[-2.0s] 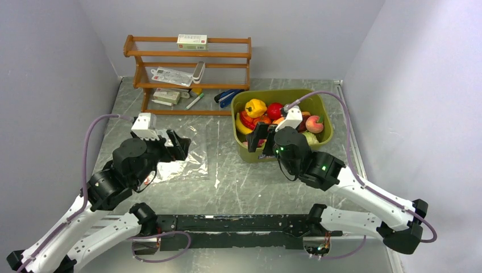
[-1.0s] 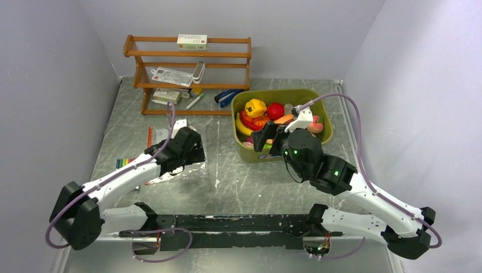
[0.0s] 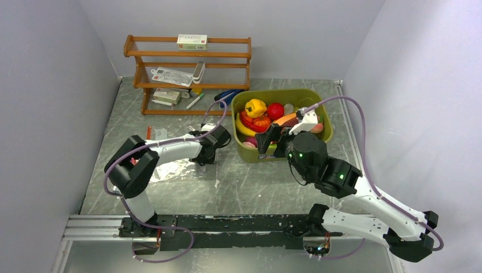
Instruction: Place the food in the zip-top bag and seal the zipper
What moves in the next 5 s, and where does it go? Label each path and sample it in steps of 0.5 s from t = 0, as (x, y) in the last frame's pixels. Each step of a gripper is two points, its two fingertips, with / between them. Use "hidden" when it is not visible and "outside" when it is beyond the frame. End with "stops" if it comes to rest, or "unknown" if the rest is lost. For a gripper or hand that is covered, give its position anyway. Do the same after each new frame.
clear zip-top bag with orange zipper: (178, 154) (176, 156) (195, 164) (208, 167) (208, 167) (208, 167) (212, 167) (212, 166) (212, 161) (212, 158) (212, 156)
robot's left gripper: (196, 159)/(205, 160) (206, 157)/(207, 157) (204, 147)/(206, 147) (186, 147)/(202, 145) (171, 154)/(186, 147) (169, 163)/(182, 155) (183, 163)/(186, 161) (188, 157)/(188, 156) (191, 151)/(192, 150) stops
robot's right gripper: (257, 134)/(280, 134) (257, 134)/(280, 133) (241, 142)/(263, 137) (219, 157)/(236, 149) (225, 154)/(242, 147) (230, 155)/(247, 148) (230, 156)/(248, 149) (225, 161)/(240, 155) (201, 169)/(216, 164) (189, 166)/(204, 164) (191, 162)/(200, 161)

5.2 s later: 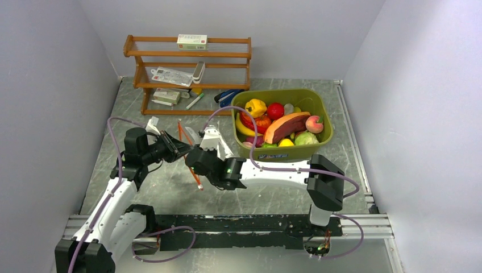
clear zip-top bag with orange zipper: (212, 155) (212, 155) (208, 151) (205, 147) (205, 147) (204, 146) (198, 146) (190, 142) (185, 138) (181, 137) (178, 137)
robot's left gripper: (192, 148)/(193, 147) (176, 135)/(185, 130) (156, 132)/(172, 127) (180, 137)/(191, 135) (180, 135)/(189, 135) (181, 134)/(190, 133) (181, 134)/(186, 134) (180, 138)/(182, 138) (162, 122)/(164, 122) (169, 122)/(170, 122) (173, 124)/(174, 124)
robot's right gripper: (195, 160)/(197, 159) (199, 155)/(199, 155) (190, 144)/(190, 144) (191, 142)/(191, 142) (191, 144)/(192, 144) (189, 147)/(190, 147) (188, 147)/(189, 146) (187, 144)/(187, 143) (202, 138)/(203, 138) (197, 143)/(205, 142) (184, 127)/(194, 126)

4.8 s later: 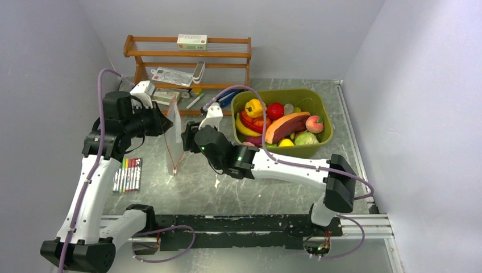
clear zip-top bag with orange zipper: (176, 137) (180, 137) (184, 124) (186, 130) (189, 134) (183, 126) (179, 132) (183, 147) (185, 150) stops
robot's left gripper: (172, 123)/(173, 123) (173, 123)/(174, 123) (156, 110)/(157, 110) (175, 123)/(176, 123) (171, 116)/(172, 116) (164, 102)/(165, 102) (176, 115)/(178, 115) (189, 138)/(190, 138) stops
robot's right gripper: (183, 133)/(195, 132) (186, 129)/(190, 129) (208, 117)/(208, 118) (201, 129)/(202, 129) (189, 136)/(203, 132) (199, 123)/(216, 116) (210, 124)/(230, 116) (242, 112)/(260, 106) (263, 108)/(280, 105) (269, 112)/(287, 108) (269, 112)/(284, 108)

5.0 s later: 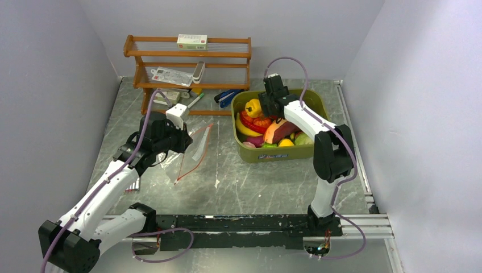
clear zip-top bag with orange zipper: (186, 150) (186, 150) (186, 149) (188, 145) (192, 144) (195, 145) (196, 145) (197, 145) (200, 146) (201, 147) (201, 152)
red pomegranate: hidden hidden (247, 112) (222, 141) (203, 144) (207, 143) (211, 142) (210, 142) (194, 156) stops
robot's left gripper: (192, 140)/(193, 141) (191, 140)/(192, 141) (190, 140)/(192, 140) (194, 132)/(195, 132) (197, 129)/(198, 130) (199, 131)/(200, 131) (199, 131)/(200, 131) (200, 131)/(201, 131) (200, 131)/(201, 131) (199, 132)/(200, 132) (194, 140)/(195, 141)
robot's right gripper: (269, 112)/(284, 108) (272, 108)/(288, 106) (242, 116)/(259, 112) (218, 147)/(231, 140) (200, 149)/(212, 143) (204, 147)/(218, 143) (207, 143)/(222, 141) (204, 144)/(221, 141) (202, 144)/(220, 140) (216, 139)/(227, 136) (246, 108)/(265, 105)

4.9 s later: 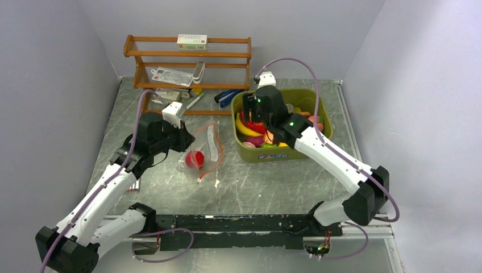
yellow bell pepper: hidden hidden hidden hidden hidden hidden (251, 115) (230, 132) (215, 144) (200, 157) (196, 158)
robot's right gripper: (244, 110)/(261, 107) (246, 116)/(266, 108) (246, 116)/(264, 105) (250, 111)/(263, 102) (252, 111)/(265, 104) (258, 111)/(272, 105) (250, 114)/(266, 109) (227, 135)/(239, 127) (203, 160)/(212, 150) (198, 160)/(208, 151) (195, 155)/(209, 146)

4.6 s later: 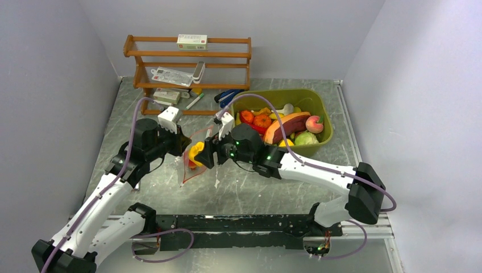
yellow bell pepper: (199, 154) (195, 160) (193, 164) (192, 164) (191, 164) (196, 164) stops
robot's left gripper: (190, 140)/(191, 140) (190, 140)/(191, 140) (190, 140)/(191, 140) (190, 140)/(191, 140) (189, 139)/(190, 139) (185, 135)/(186, 136) (185, 132)/(186, 132) (194, 138)/(196, 139) stops
robot's right gripper: (196, 157)/(207, 148) (195, 156)/(209, 146) (196, 152)/(210, 145) (208, 151)/(217, 148) (213, 154)/(213, 153) (209, 151)/(210, 150) (206, 148)/(207, 147) (212, 147)/(219, 145) (229, 125)/(245, 123) (279, 109)/(299, 113) (306, 113)/(326, 118)

